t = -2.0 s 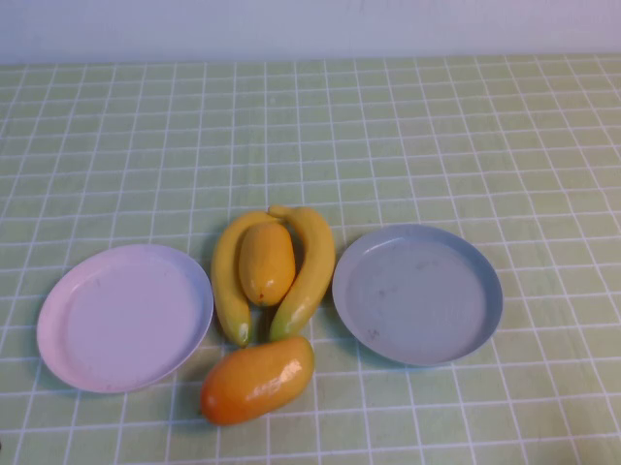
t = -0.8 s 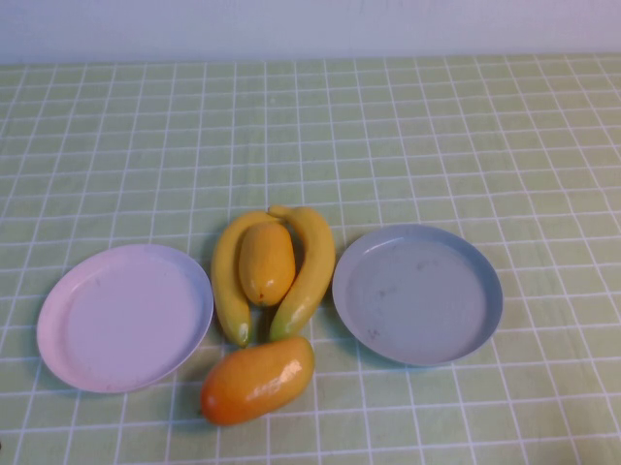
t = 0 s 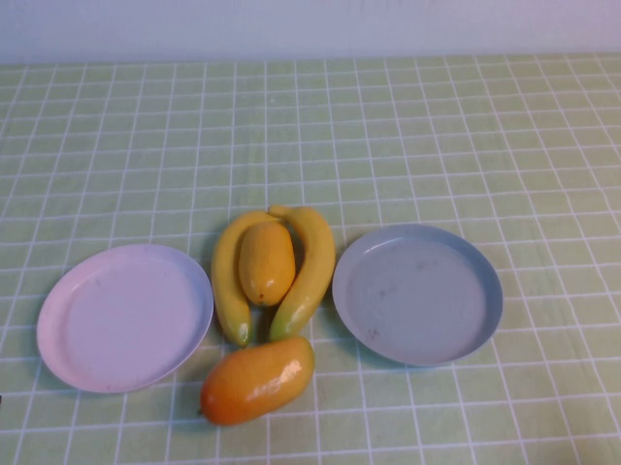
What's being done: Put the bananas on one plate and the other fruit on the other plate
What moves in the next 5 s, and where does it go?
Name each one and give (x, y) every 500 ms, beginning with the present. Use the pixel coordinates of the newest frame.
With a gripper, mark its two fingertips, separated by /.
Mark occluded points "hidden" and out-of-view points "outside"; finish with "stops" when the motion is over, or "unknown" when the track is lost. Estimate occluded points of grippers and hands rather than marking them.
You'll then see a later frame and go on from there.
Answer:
orange-red mango: (257, 380) (257, 380) (257, 380) (257, 380) (256, 383) (256, 385) (244, 381) (191, 348) (138, 330) (85, 316) (85, 309)
robot's left gripper: outside (57, 398)/(57, 398) (127, 328)/(127, 328) (263, 343)/(263, 343) (251, 324)/(287, 379) (261, 350)/(291, 410) (254, 359)/(282, 403) (208, 318)/(247, 358) (77, 278)/(129, 294) (64, 283)/(119, 304) (75, 259)/(141, 271)

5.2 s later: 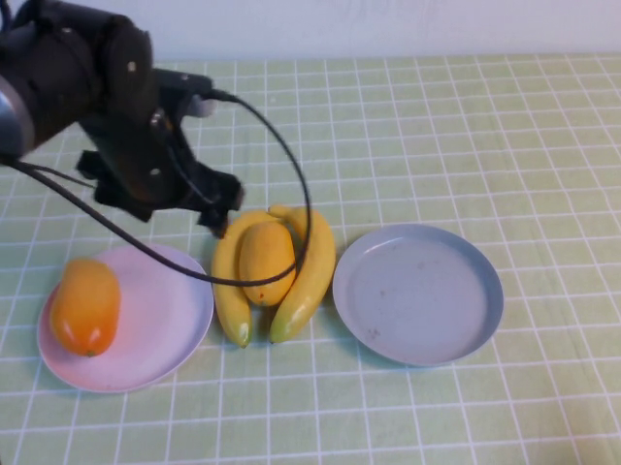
orange-red mango: (85, 306) (79, 308) (79, 308) (79, 308) (79, 308) (77, 309) (77, 309) (76, 310) (72, 309) stops
yellow mango: (267, 263) (267, 263) (268, 263) (268, 263) (269, 257) (233, 211) (176, 295) (143, 334) (131, 326) (130, 315) (130, 314)
robot's left gripper: (154, 215)/(218, 229) (250, 234)/(311, 245) (239, 238)/(298, 249) (246, 250)/(301, 260) (251, 250)/(295, 259) (218, 179)/(266, 195) (144, 283)/(196, 300) (105, 299)/(157, 310) (101, 291)/(154, 302) (70, 309)/(71, 309) (21, 368)/(23, 368)

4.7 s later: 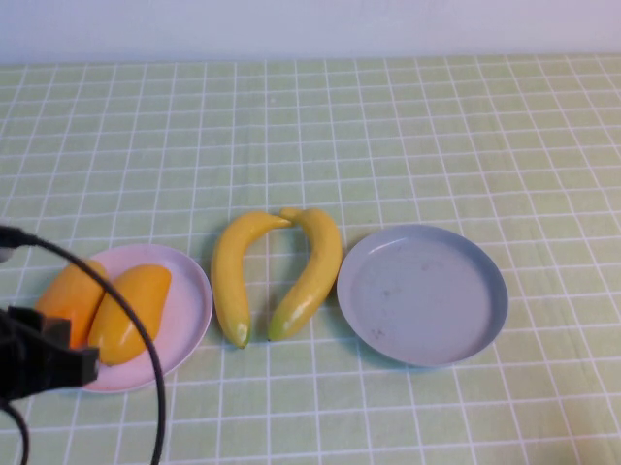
robot's left gripper: (57, 330)/(58, 330) (38, 335)/(39, 335) outside outside outside stops
robot's right gripper: outside outside outside outside outside outside outside outside (499, 289)/(501, 289) (331, 233)/(367, 228) (307, 248)/(344, 240)

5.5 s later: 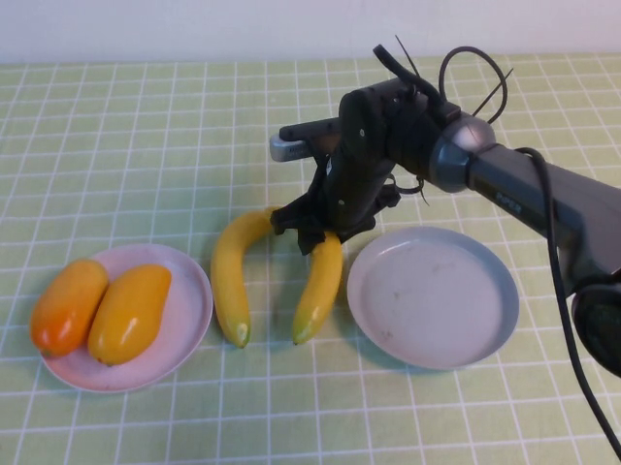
yellow banana: (316, 270) (409, 244) (460, 290) (472, 306) (452, 304) (454, 304) (455, 303) stops
yellow banana: (234, 270) (234, 270) (234, 270) (234, 270) (234, 270) (246, 267) (254, 263) (301, 252) (377, 236) (387, 263) (389, 286)
robot's right gripper: (306, 246)/(332, 240) (399, 215)/(429, 208) (449, 263)/(478, 259) (455, 282)/(500, 277) (300, 237)/(343, 234) (219, 246)/(259, 242) (221, 261)/(256, 257) (239, 248)/(266, 242) (348, 203)/(378, 202) (355, 263)/(384, 267) (362, 276)/(405, 284)

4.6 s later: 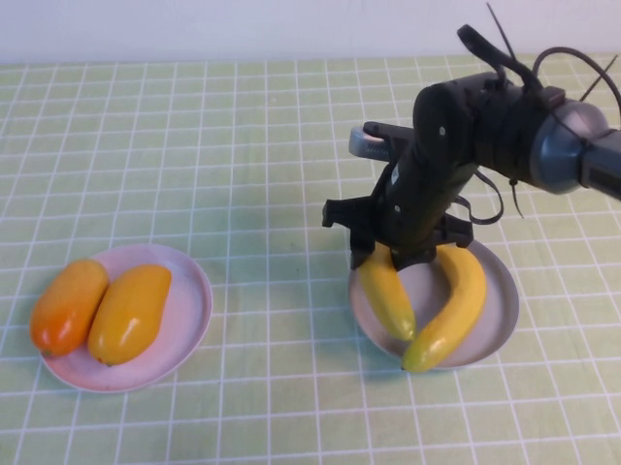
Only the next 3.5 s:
yellow banana: (386, 270) (389, 290) stops
robot's right gripper: (358, 263)/(387, 268) (360, 272)/(407, 281) (390, 234)/(397, 233) (510, 284)/(510, 284) (573, 333)/(573, 333) outside outside outside

